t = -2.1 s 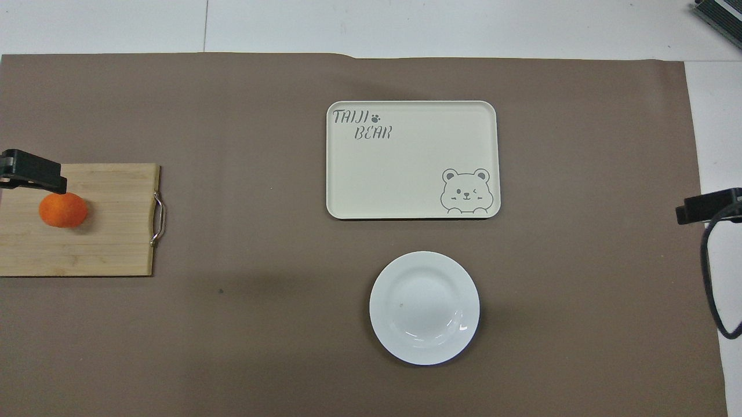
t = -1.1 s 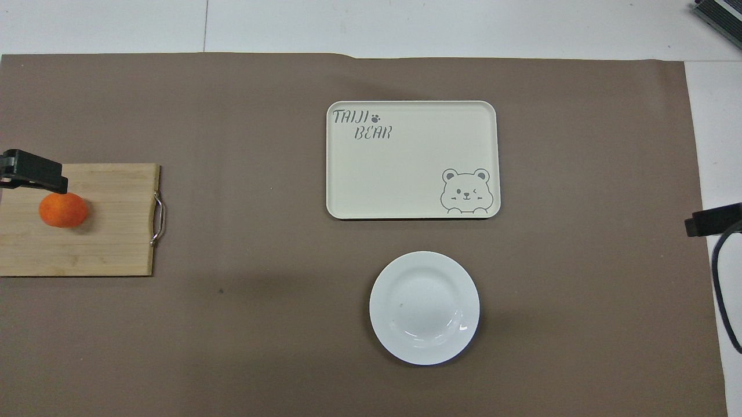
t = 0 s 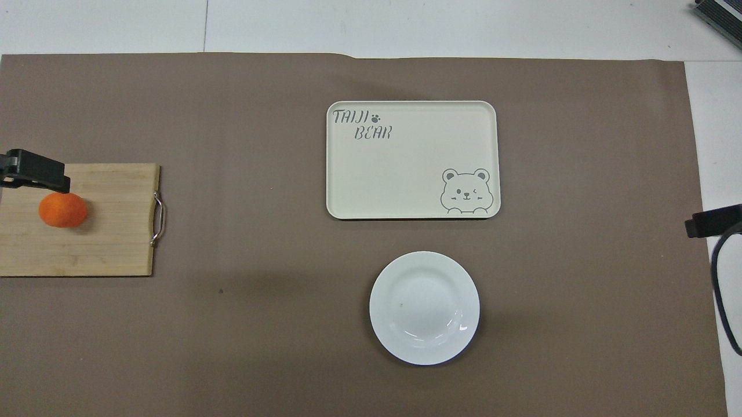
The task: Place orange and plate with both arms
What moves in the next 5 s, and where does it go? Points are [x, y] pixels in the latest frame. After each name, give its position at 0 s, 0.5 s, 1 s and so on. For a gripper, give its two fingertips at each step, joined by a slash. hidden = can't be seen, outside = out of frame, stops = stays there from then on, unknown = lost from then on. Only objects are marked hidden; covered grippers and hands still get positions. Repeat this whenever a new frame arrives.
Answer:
orange: [63, 210] [63, 210] [63, 210] [63, 210] [63, 210] [63, 210] [63, 210] [78, 197] [164, 195] hidden hidden
robot's left gripper: [60, 184]/outside [64, 181]/outside [45, 183]/outside [44, 198]/outside [54, 206]/[4, 207] [73, 203]/[28, 204] [82, 212]/[40, 214] [81, 200]/[45, 201] [181, 189]/[144, 187] [311, 228]/[275, 222] [404, 270]/[368, 264]

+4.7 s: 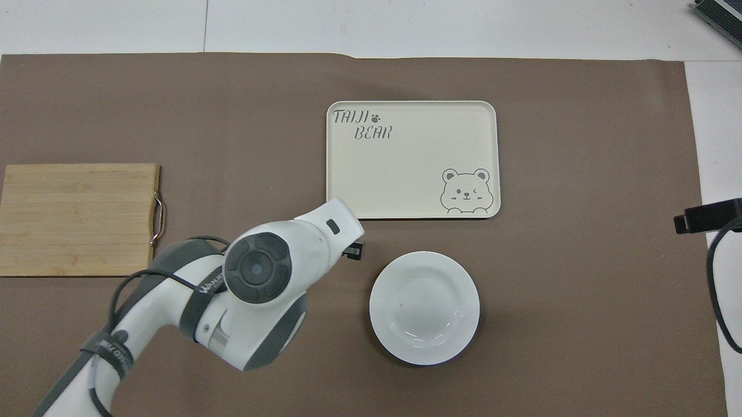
orange: hidden [401, 276] hidden hidden hidden [405, 322] stops
robot's left gripper: [356, 244]/[320, 238] [416, 276]/[380, 271] [428, 285]/[393, 280] [436, 285]/[392, 278] [407, 281]/[361, 275] [302, 224]/[253, 223] [165, 185]/[108, 180] [56, 164]/outside [84, 159]/[19, 155] [100, 181]/[37, 178] [99, 186]/[37, 183]
robot's right gripper: outside/[682, 224] outside/[682, 224] outside/[682, 224] outside/[682, 224] outside/[682, 224] outside/[682, 224] outside/[682, 224] outside/[683, 224] [711, 199]/[649, 204] [579, 221]/[536, 223] [523, 258]/[491, 260]

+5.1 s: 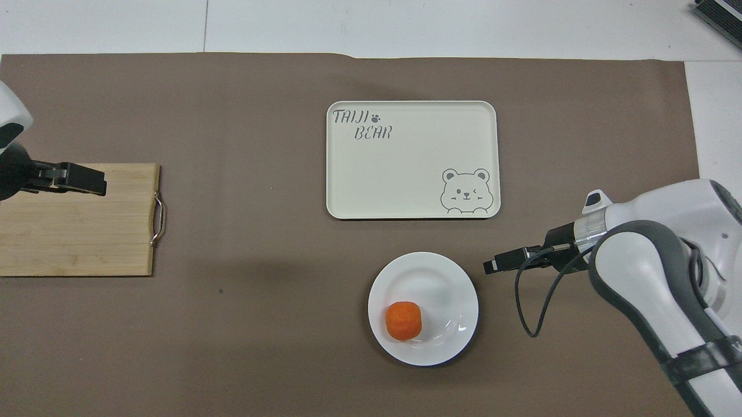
orange: [403, 320] [403, 320] [403, 320] [403, 320] [397, 312] [394, 303] [386, 282] [392, 218] [385, 149] [383, 163] [384, 165]
white round plate: [423, 308] [423, 308] [423, 308] [423, 308] [421, 305] [420, 297] [412, 278] [419, 217] [410, 151] [408, 163] [408, 165]
robot's right gripper: [516, 265]/[487, 268] [495, 283]/[470, 289] [481, 300]/[458, 304] [470, 306]/[459, 307] [463, 304]/[461, 305] [459, 286]/[458, 286] [457, 256]/[456, 256] [463, 187]/[462, 186] [453, 158]/[452, 157] [448, 169]/[447, 168] [456, 175]/[448, 170]

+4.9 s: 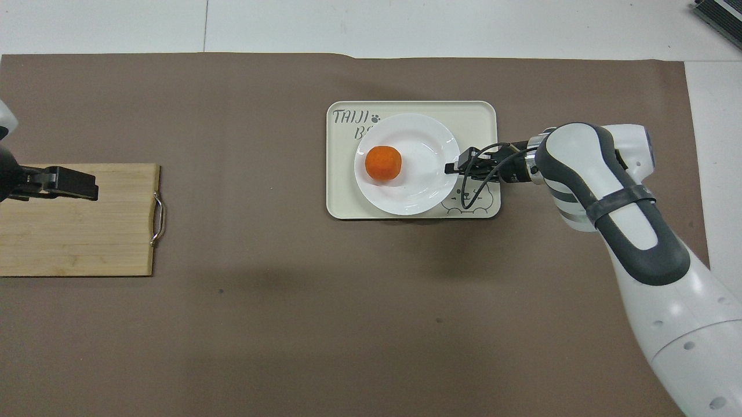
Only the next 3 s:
robot's right gripper: [452, 173]/[447, 170] [506, 164]/[477, 160] [558, 153]/[517, 149] [645, 181]/[594, 171] [733, 202]/[670, 194] outside/[696, 201] outside/[680, 210]

